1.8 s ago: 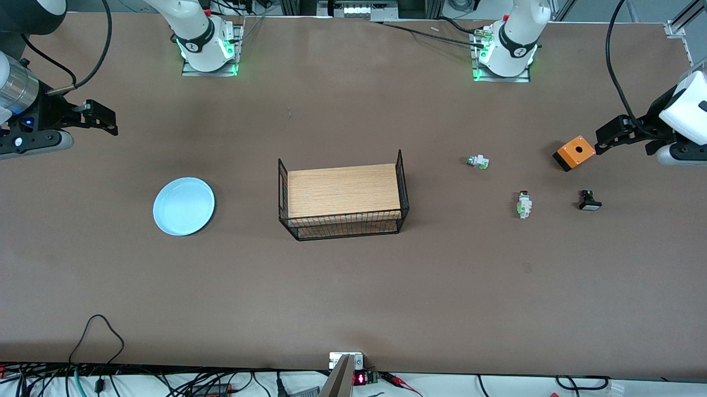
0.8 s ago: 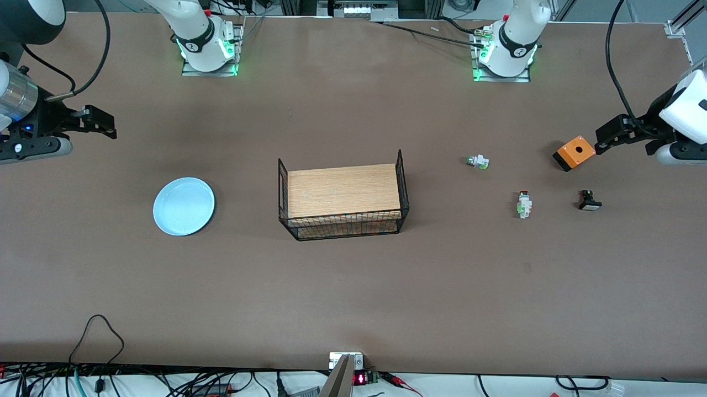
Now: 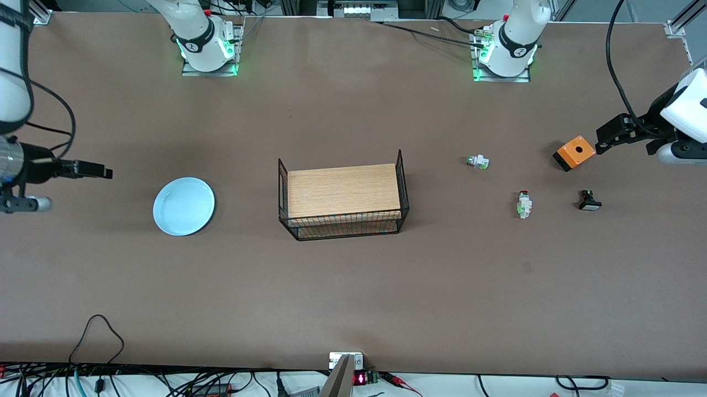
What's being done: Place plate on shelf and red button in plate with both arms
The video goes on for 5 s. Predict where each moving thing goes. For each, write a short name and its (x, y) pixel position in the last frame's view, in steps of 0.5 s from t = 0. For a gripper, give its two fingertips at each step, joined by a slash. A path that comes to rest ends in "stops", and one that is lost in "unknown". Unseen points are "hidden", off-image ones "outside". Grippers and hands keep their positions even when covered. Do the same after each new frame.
light blue plate: (183, 206) (183, 206) (183, 206) (183, 206) (183, 206) (185, 210) (187, 214) (178, 204) (156, 188) (201, 172) (245, 157)
robot's left gripper: (599, 150)/(646, 151) (599, 150)/(646, 151) (601, 158)/(649, 158) (595, 159)/(642, 160) (593, 158)/(639, 159) (593, 158)/(638, 159) (593, 158)/(638, 159) (586, 158)/(631, 159) (562, 166)/(602, 168) (545, 178)/(582, 179) (537, 190)/(572, 192)
robot's right gripper: (77, 174)/(109, 174) (107, 193)/(136, 194) (125, 214)/(150, 214) (134, 221)/(159, 222) (145, 220)/(165, 220) (152, 220)/(163, 219) (159, 213)/(160, 213) (146, 201)/(147, 201) (121, 183)/(122, 183) (128, 155)/(129, 155) (194, 129)/(195, 129)

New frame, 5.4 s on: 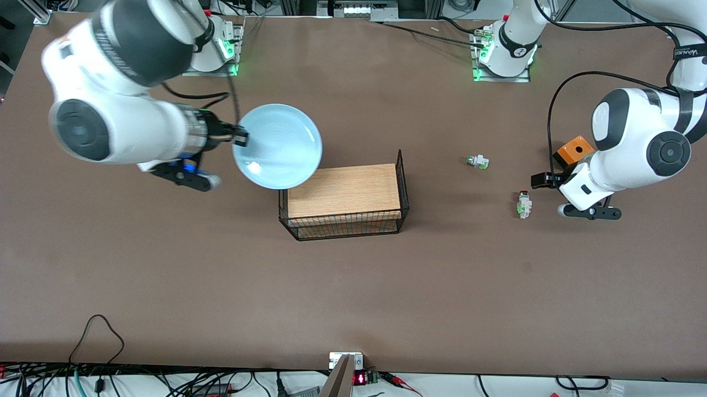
light blue plate: (277, 146) (311, 164) (336, 173) (347, 180) stops
red button with white body: (524, 204) (524, 204) (524, 204) (524, 204) (524, 204) (527, 205) (528, 204) (522, 189) (515, 174) hidden hidden
robot's left gripper: (534, 186)/(567, 188) (524, 186)/(555, 188) (514, 192)/(543, 195) (510, 195)/(538, 200) (508, 200)/(534, 204) (515, 202)/(525, 204) (527, 202)/(538, 204) (548, 200)/(560, 203) (509, 170)/(523, 173) (435, 137)/(449, 141) (399, 144)/(411, 148)
robot's right gripper: (241, 131)/(242, 131) (278, 151)/(279, 151) (304, 157)/(305, 157) (316, 165)/(317, 165) (317, 167)/(318, 168) (311, 168)/(320, 172) (304, 171)/(326, 182) (285, 178)/(316, 194) (179, 186)/(216, 197) (123, 185)/(163, 191) (105, 181)/(148, 187)

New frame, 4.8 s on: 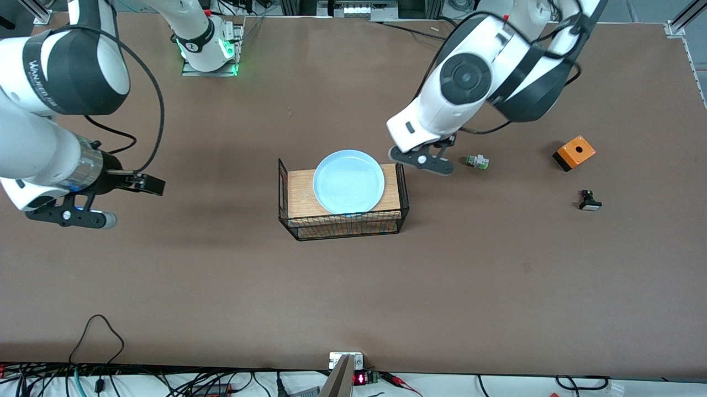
robot's left gripper: (408, 140)/(421, 143) (377, 144)/(390, 147) (361, 152)/(374, 155) (348, 167)/(360, 170) (346, 175)/(358, 177) (336, 178)/(362, 183) (381, 174)/(422, 179) (510, 196)/(554, 193) (587, 190)/(632, 190) (598, 170)/(644, 169) (599, 160)/(643, 158)
robot's right gripper: (118, 184)/(159, 191) (96, 173)/(141, 177) (92, 169)/(138, 167) (67, 166)/(109, 162) (61, 140)/(103, 137) (61, 133)/(104, 130) (62, 136)/(105, 134) stops

